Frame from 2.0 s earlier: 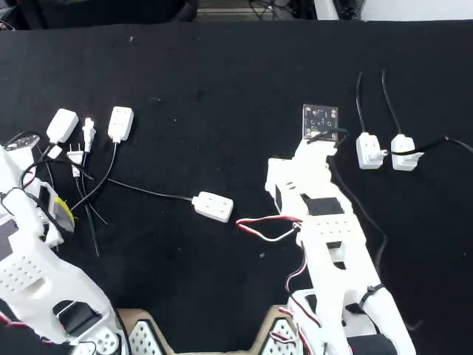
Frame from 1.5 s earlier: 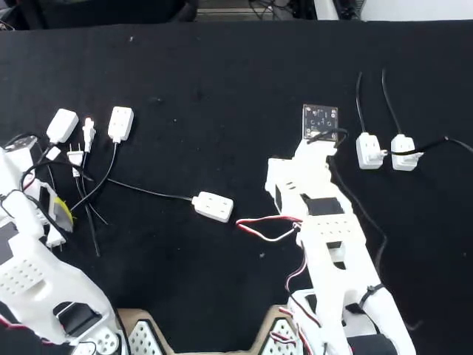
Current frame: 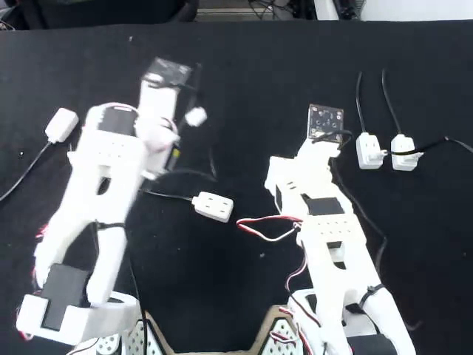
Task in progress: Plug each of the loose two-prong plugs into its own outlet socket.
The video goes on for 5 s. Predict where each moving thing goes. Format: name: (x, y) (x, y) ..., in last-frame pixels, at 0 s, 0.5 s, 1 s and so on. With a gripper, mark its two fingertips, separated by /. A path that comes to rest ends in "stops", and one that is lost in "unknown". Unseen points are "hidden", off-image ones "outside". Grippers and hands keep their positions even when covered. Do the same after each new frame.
white two-prong plug with black cord: (152, 172) (190, 204) (211, 222) (222, 232) (224, 233) (224, 233) (224, 233) (224, 233) (224, 233) (224, 232) (256, 222)
white outlet socket with black cord: (213, 206) (213, 206) hidden hidden (208, 190) stops
left gripper: (167, 169)/(157, 166) (203, 199)/(195, 196) (226, 221)/(213, 213) (224, 221)/(206, 213) (193, 202)/(178, 200) (176, 200)/(162, 200) (170, 196)/(155, 199) (169, 193)/(154, 198) stops
right gripper: (296, 195)/(306, 196) (305, 193)/(316, 195) (307, 193)/(318, 196) (307, 193)/(318, 196) (296, 196)/(308, 198) (263, 207)/(278, 206) (231, 217)/(249, 218) (221, 222)/(238, 227) (222, 223)/(238, 230) (223, 223)/(235, 230) (255, 212)/(265, 216)

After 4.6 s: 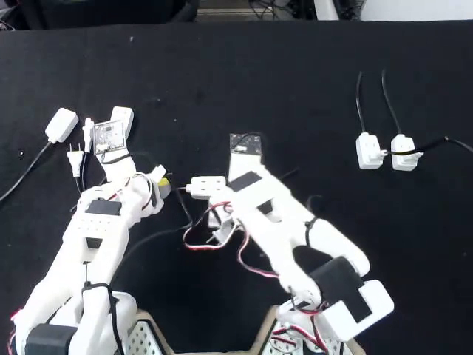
white two-prong plug with black cord: (224, 231) (265, 220) (267, 212) (269, 207) (269, 208) (272, 212) (274, 216) (272, 220) (267, 222) (262, 227) (269, 226)
right gripper: (224, 223)/(234, 229) (262, 209)/(273, 213) (264, 203)/(275, 206) (265, 199)/(275, 201) (264, 202)/(275, 203) (267, 205)/(277, 206) (270, 210)/(280, 210) (267, 213)/(277, 213) (262, 216)/(272, 215) (256, 220)/(267, 218) (263, 221)/(273, 218)

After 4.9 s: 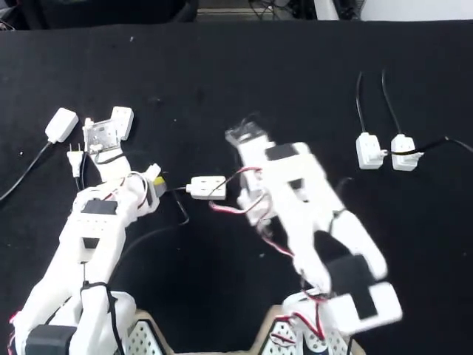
white two-prong plug with black cord: (265, 226) (287, 230) (287, 228) (284, 227) (273, 229) hidden hidden hidden hidden hidden (240, 243)
left gripper: (162, 191)/(146, 196) (160, 190)/(145, 195) (160, 190)/(145, 195) (160, 190)/(145, 195) (160, 190)/(145, 195) (154, 188)/(137, 194) (150, 186)/(133, 194) (149, 186)/(132, 194) (148, 186)/(131, 194) stops
right gripper: (258, 220)/(268, 217) (281, 225)/(291, 222) (282, 226)/(291, 223) (281, 229)/(289, 224) (273, 232)/(279, 225) (275, 235)/(280, 227) (271, 238)/(276, 230) (258, 241)/(263, 231) (247, 241)/(251, 231) (246, 240)/(247, 229) (245, 243)/(243, 232)

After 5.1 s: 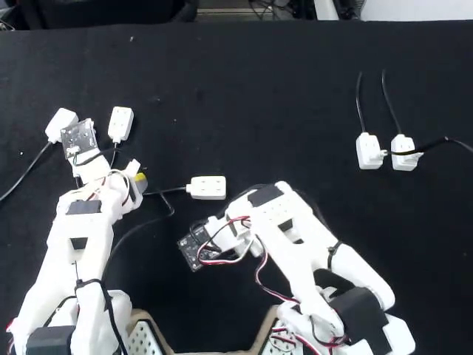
white two-prong plug with black cord: (240, 243) (242, 248) (241, 250) (245, 241) (250, 232) (251, 230) (248, 236) (246, 238) (247, 235) (247, 232) (244, 226)
right gripper: (245, 243)/(242, 233) (248, 248)/(247, 238) (246, 250)/(243, 240) (249, 243)/(250, 234) (252, 236)/(256, 227) (253, 234)/(259, 226) (250, 240)/(254, 232) (248, 243)/(252, 234) (249, 240)/(253, 231) (249, 237)/(254, 228) (246, 231)/(251, 223)

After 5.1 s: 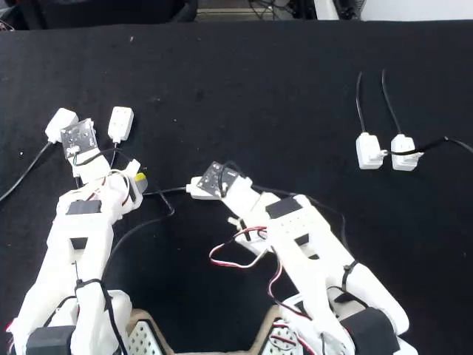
white two-prong plug with black cord: (243, 224) (242, 222) hidden hidden hidden hidden (210, 211) (183, 209) (171, 217) (171, 217) (178, 215)
left gripper: (145, 185)/(128, 193) (145, 185)/(128, 193) (145, 185)/(128, 193) (145, 185)/(128, 193) (145, 185)/(128, 193) (145, 185)/(128, 193) (145, 185)/(128, 193) (150, 181)/(136, 197) (162, 173)/(155, 208) (173, 174)/(165, 208) (182, 179)/(173, 205)
right gripper: (245, 230)/(251, 222) (241, 228)/(247, 220) (248, 229)/(254, 221) (256, 231)/(262, 223) (258, 235)/(263, 226) (244, 230)/(250, 221) (209, 218)/(215, 210) (183, 217)/(189, 209) (171, 225)/(179, 217) (171, 226)/(178, 218) (177, 223)/(185, 216)

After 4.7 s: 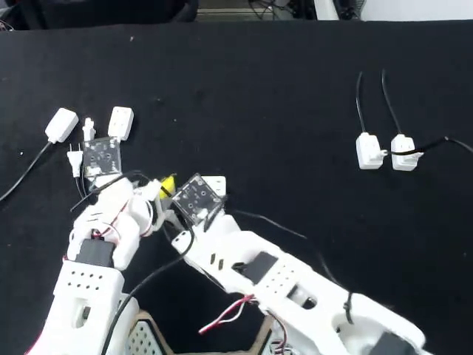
white two-prong plug with black cord: (172, 217) (182, 214) (190, 212) (202, 207) (225, 197) hidden (221, 180) (227, 178) (226, 180) (224, 181) (222, 182)
left gripper: (174, 175)/(167, 207) (187, 181)/(177, 203) (186, 181)/(177, 198) (181, 179)/(170, 193) (166, 171)/(141, 186) (166, 173)/(131, 179) stops
right gripper: (171, 226)/(179, 218) (181, 221)/(188, 214) (188, 218)/(196, 212) (200, 213)/(208, 207) (220, 198)/(230, 193) (216, 183)/(226, 178) (217, 178)/(227, 175) (222, 175)/(232, 173) (220, 176)/(231, 175) (219, 177)/(229, 176) (217, 178)/(228, 177)

